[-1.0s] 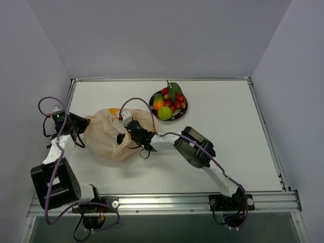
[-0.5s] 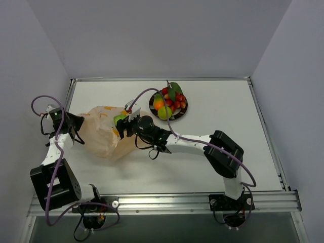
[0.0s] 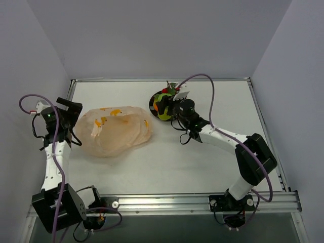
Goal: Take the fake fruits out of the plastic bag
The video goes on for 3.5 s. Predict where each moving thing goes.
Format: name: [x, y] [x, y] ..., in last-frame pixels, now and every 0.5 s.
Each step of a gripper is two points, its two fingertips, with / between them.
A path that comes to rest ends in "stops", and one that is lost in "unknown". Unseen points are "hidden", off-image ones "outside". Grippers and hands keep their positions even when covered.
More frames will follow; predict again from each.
bumpy green custard apple: [165, 100] [179, 105] hidden hidden [175, 112] stops
robot's left gripper: [73, 118]/[79, 104] [80, 118]/[95, 110] [76, 129]/[95, 125] [79, 131]/[98, 128] [81, 131]/[99, 127] [80, 131]/[99, 127] [77, 127]/[96, 123] [73, 115]/[92, 113]
robot's right gripper: [156, 103]/[167, 100] [173, 103]/[183, 103] [173, 111]/[183, 112] [168, 110]/[178, 111] [168, 109]/[181, 110] [166, 105]/[181, 107] [171, 97]/[188, 100] [205, 84]/[207, 84]

